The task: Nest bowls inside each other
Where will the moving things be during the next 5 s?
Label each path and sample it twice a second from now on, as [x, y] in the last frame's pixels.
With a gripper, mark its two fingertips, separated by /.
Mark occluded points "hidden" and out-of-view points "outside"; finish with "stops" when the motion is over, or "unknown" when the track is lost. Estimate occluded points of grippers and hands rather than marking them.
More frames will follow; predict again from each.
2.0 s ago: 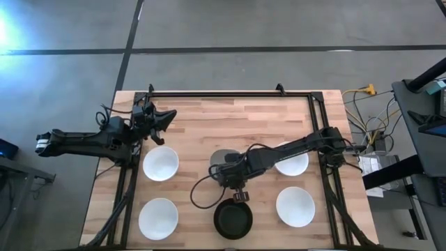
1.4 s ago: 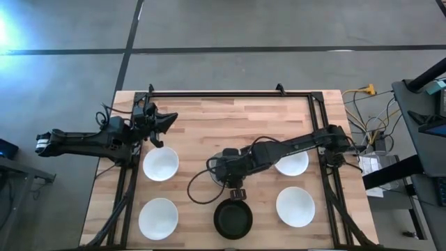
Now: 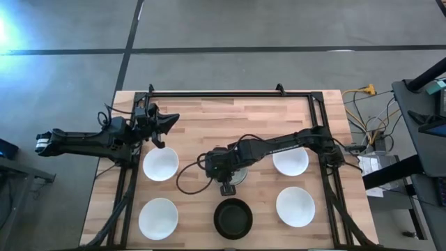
gray bowl: [230, 169] [229, 167] [228, 167] [228, 167] [224, 165] [222, 160] stops
robot's left gripper: [177, 114]/[177, 114] [178, 115]/[178, 115] [178, 115]/[178, 115] [178, 114]/[178, 114] [178, 114]/[178, 114] [178, 114]/[178, 114] [178, 114]/[178, 114] [178, 115]/[178, 115] [178, 115]/[178, 115] [180, 132]/[180, 132] [169, 138]/[169, 138]
robot's right gripper: [216, 179]/[216, 179] [217, 177]/[217, 177] [221, 180]/[220, 176] [226, 183]/[226, 177] [225, 179]/[225, 179] [223, 173]/[223, 173] [221, 175]/[221, 175] [221, 178]/[221, 177] [215, 173]/[215, 167] [234, 145]/[235, 142] [258, 140]/[259, 137]

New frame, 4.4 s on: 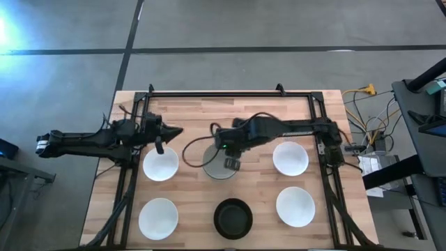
white bowl: [161, 164] [161, 164] [161, 164] [161, 164] [161, 164] [163, 164] [170, 161] [180, 149] [206, 148] [219, 154] [220, 158]
robot's left gripper: [181, 129]/[181, 129] [169, 137]/[169, 137] [171, 136]/[174, 140] [160, 140]/[166, 148] [159, 142]/[163, 150] [162, 149]/[165, 155] [169, 148]/[169, 149] [170, 140]/[170, 140] [195, 134]/[195, 134] [211, 143]/[211, 143] [212, 146]/[212, 146]
robot's right gripper: [228, 150]/[229, 146] [255, 140]/[257, 137] [264, 139]/[265, 136] [266, 138]/[267, 135] [265, 138]/[266, 135] [265, 138]/[266, 135] [264, 138]/[265, 135] [264, 138]/[265, 135] [264, 138]/[265, 136] [272, 137]/[273, 134] [274, 135]/[275, 133]

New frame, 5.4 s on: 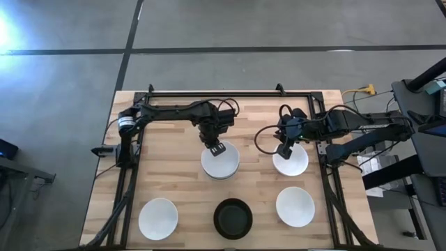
robot's left gripper: [212, 146]/[212, 147] [213, 139]/[218, 147] [212, 131]/[217, 139] [220, 134]/[220, 134] [218, 138]/[218, 138] [218, 133]/[218, 133] [188, 146]/[188, 146] [165, 191]/[165, 191] [160, 201]/[159, 207] [163, 200]/[164, 210] [162, 200]/[164, 210]
robot's right gripper: [274, 136]/[275, 133] [274, 136]/[275, 133] [273, 135]/[274, 133] [272, 135]/[274, 133] [272, 135]/[273, 133] [273, 135]/[274, 133] [275, 143]/[276, 141] [266, 143]/[267, 141] stops

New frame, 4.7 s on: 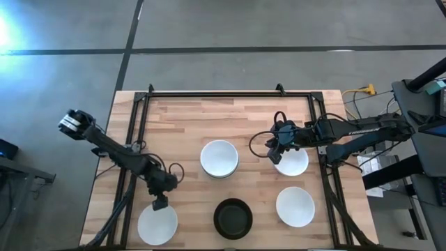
white bowl: [157, 224] [158, 222] [161, 213] [173, 208] [192, 172] [209, 152] [217, 147] [218, 152] stops
robot's left gripper: [163, 200]/[164, 210] [162, 200]/[164, 210] [167, 199]/[167, 201] [174, 196]/[174, 196] [191, 158]/[191, 159] [210, 129]/[210, 129] [218, 135]/[218, 135] [213, 140]/[213, 140] [212, 144]/[212, 144] [213, 144]/[214, 145] [211, 144]/[215, 150]

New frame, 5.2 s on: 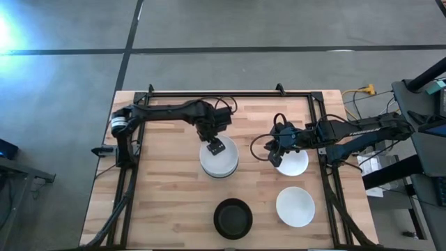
robot's left gripper: [211, 142]/[216, 149] [207, 136]/[212, 144] [207, 129]/[211, 136] [217, 134]/[217, 134] [218, 134]/[218, 135] [217, 140]/[217, 140] [208, 145]/[208, 145] [210, 149]/[210, 149] [206, 144]/[206, 144] [192, 150]/[192, 150] [190, 152]/[190, 152]
robot's right gripper: [264, 147]/[265, 145] [264, 148]/[265, 146] [264, 148]/[265, 146] [264, 148]/[265, 146] [264, 148]/[265, 146] [264, 148]/[265, 146] [264, 148]/[265, 146] [264, 147]/[265, 145] [270, 149]/[271, 147] [292, 155]/[297, 153] [304, 157]/[314, 155]

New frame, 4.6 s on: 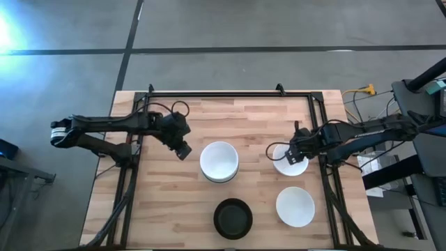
white bowl: [291, 159] [291, 159] [290, 160] [290, 160] [288, 159] [282, 154] [281, 151] [281, 151] [278, 151] [273, 151] [269, 149]
robot's right gripper: [294, 157]/[301, 155] [303, 158]/[313, 156] [304, 162]/[314, 161] [294, 173]/[303, 172] [298, 177]/[306, 177] [292, 170]/[300, 172] [287, 162]/[294, 165] [290, 160]/[297, 163] [289, 156]/[296, 158] [285, 151]/[288, 151] [283, 148]/[283, 148]

